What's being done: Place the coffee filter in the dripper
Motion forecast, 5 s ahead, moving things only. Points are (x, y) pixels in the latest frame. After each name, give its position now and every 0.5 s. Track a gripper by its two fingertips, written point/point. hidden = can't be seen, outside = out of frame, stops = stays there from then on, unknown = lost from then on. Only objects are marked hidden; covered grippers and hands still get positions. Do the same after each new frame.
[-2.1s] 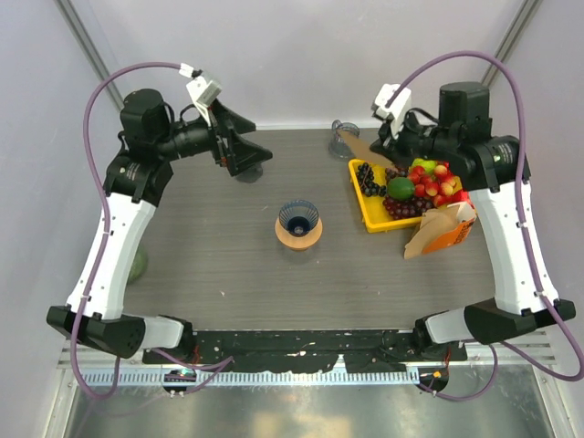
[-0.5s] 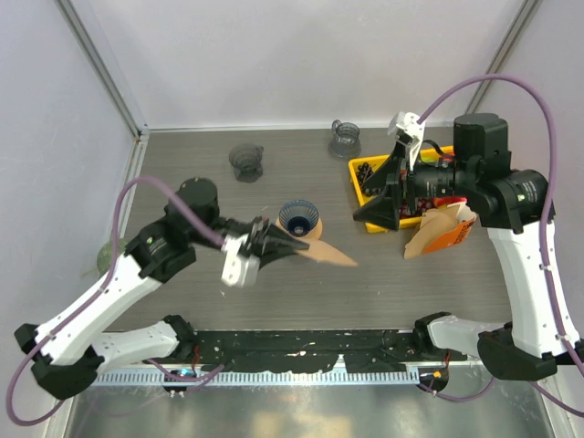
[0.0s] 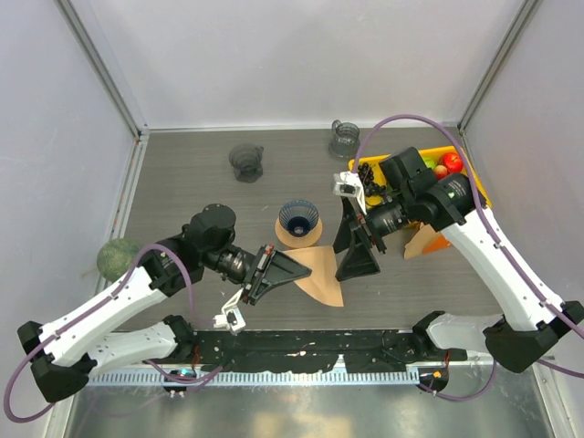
brown paper coffee filter: (318, 275) (317, 290) (317, 270) (318, 249) (310, 219) (303, 230) (302, 236) (306, 238) (307, 239) (306, 245) (304, 250)
robot's left gripper: (309, 276)/(309, 276) (307, 292)/(307, 293) (309, 291)/(309, 291) (288, 248)/(281, 267) (269, 211)/(277, 262) (302, 237)/(302, 238) (305, 250)/(305, 250) (305, 245)/(305, 246) (306, 247)/(306, 248) (280, 222)/(283, 248) (283, 233)/(282, 247)
robot's right gripper: (337, 277)/(332, 251) (331, 281)/(319, 249) (325, 288)/(316, 270) (332, 259)/(332, 259) (329, 219)/(329, 219) (318, 230)/(317, 223) (311, 240)/(309, 219) (311, 243)/(308, 227) (307, 242)/(305, 233) (307, 238)/(307, 237) (306, 249)/(305, 248)

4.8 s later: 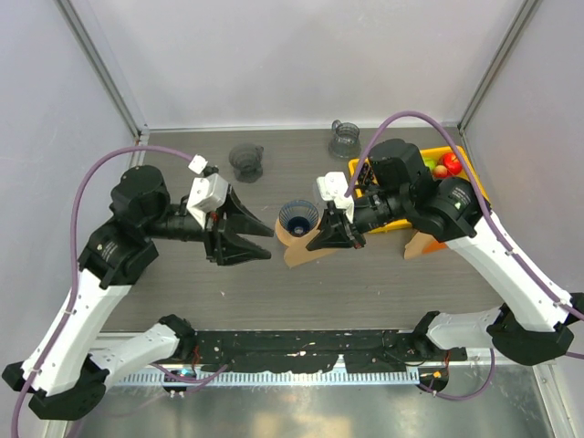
brown paper coffee filter: (306, 248) (303, 251) (302, 253) (301, 254) (300, 255) (301, 256) stops
robot's left gripper: (276, 233)/(274, 252) (287, 238)/(286, 247) (289, 243)/(289, 249) (290, 248)/(290, 248) (291, 248)/(291, 248) (293, 249)/(293, 250) (291, 253)/(291, 253) (291, 253)/(291, 253) (292, 251)/(292, 251) (293, 253)/(293, 253) (291, 247)/(291, 253)
robot's right gripper: (307, 246)/(307, 246) (305, 251)/(304, 250) (304, 252)/(304, 251) (302, 253)/(302, 252) (302, 253)/(301, 252) (302, 255)/(301, 255) stops

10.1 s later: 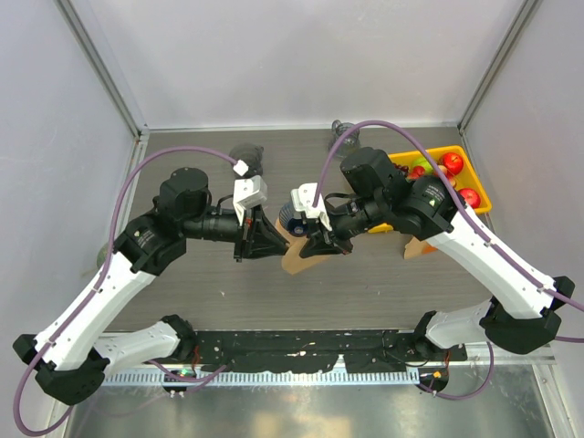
brown paper coffee filter: (302, 255) (301, 254) (299, 252) (299, 252) (299, 252) (298, 252) (298, 253) (295, 236) (294, 190) (295, 168) (294, 167)
robot's left gripper: (290, 247)/(290, 250) (291, 245)/(291, 249) (289, 248)/(289, 249) (290, 241)/(290, 244) (288, 237)/(290, 253) (290, 238)/(291, 245) (290, 240)/(291, 250) (292, 243)/(292, 243) (281, 178)/(281, 178) (288, 160)/(288, 160) (287, 160)/(288, 160)
robot's right gripper: (301, 254)/(301, 254) (300, 252)/(299, 252) (303, 259)/(300, 244) (303, 252)/(303, 252) (303, 252)/(303, 251) (302, 254)/(302, 253) (301, 253)/(301, 253) (303, 256)/(300, 245) (316, 179)/(334, 155) (296, 178)/(319, 150) (290, 176)/(313, 150)

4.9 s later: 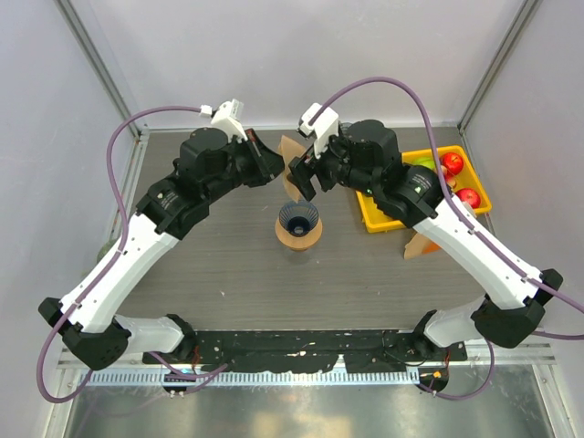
brown paper coffee filter: (294, 167) (292, 165) (292, 167) (293, 169) (300, 168) (312, 166) (318, 171) (310, 184) (310, 193) (309, 190) (307, 173)
robot's left gripper: (288, 160)/(288, 160) (287, 160)/(287, 160) (287, 160)/(287, 160) (287, 160)/(287, 160) (289, 162)/(290, 162) (280, 175)/(300, 172) (260, 180)/(273, 202) (286, 196)/(289, 208) (290, 203)/(291, 203) (290, 196)/(290, 196) (275, 183)/(286, 214)
robot's right gripper: (289, 177)/(312, 151) (285, 180)/(307, 152) (294, 167)/(313, 148) (299, 165)/(319, 147) (299, 167)/(313, 155) (310, 159)/(310, 159) (308, 173)/(308, 172) (301, 186)/(301, 186) (305, 192)/(305, 191) (300, 204)/(300, 194) (301, 195)/(301, 194)

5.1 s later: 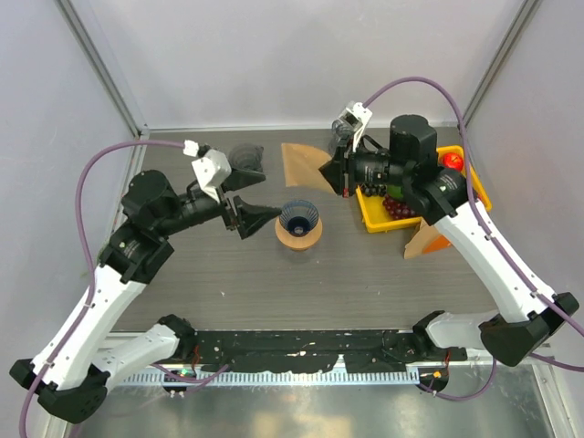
brown paper coffee filter: (307, 167) (308, 172) (305, 172) (299, 172) (289, 163) (285, 154) (284, 150) (284, 152) (285, 157) (287, 164) (287, 168)
robot's left gripper: (266, 177)/(282, 208) (257, 144)/(283, 161) (271, 151)/(290, 160) (275, 155)/(292, 161) (262, 151)/(281, 153) (265, 149)/(289, 148) (263, 151)/(286, 148) (269, 146)/(288, 142) (284, 149)/(287, 149) (274, 154)/(288, 154) (264, 152)/(284, 158)
robot's right gripper: (307, 181)/(308, 181) (319, 170)/(320, 169) (319, 166)/(319, 166) (312, 166)/(312, 165) (305, 157)/(306, 157) (297, 158)/(298, 158) (299, 155)/(300, 154) (299, 152)/(299, 152) (301, 149)/(301, 149) (302, 151)/(302, 151) (305, 168)/(305, 167)

